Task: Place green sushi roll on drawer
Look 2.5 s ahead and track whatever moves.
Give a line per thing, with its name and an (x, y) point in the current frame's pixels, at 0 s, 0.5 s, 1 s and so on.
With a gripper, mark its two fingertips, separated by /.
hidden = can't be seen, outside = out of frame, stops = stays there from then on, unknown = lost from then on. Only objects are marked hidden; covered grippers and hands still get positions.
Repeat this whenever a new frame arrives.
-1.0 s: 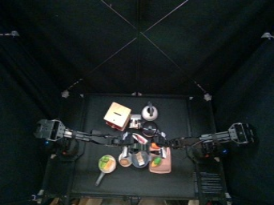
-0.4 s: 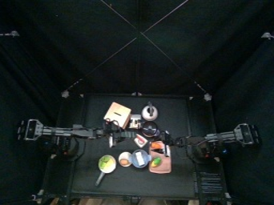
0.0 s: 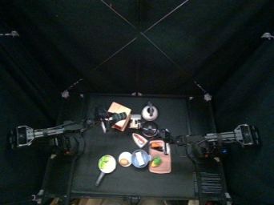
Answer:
right gripper: (152, 140)/(152, 148) (152, 130)/(152, 139) (153, 133)/(152, 142) stops

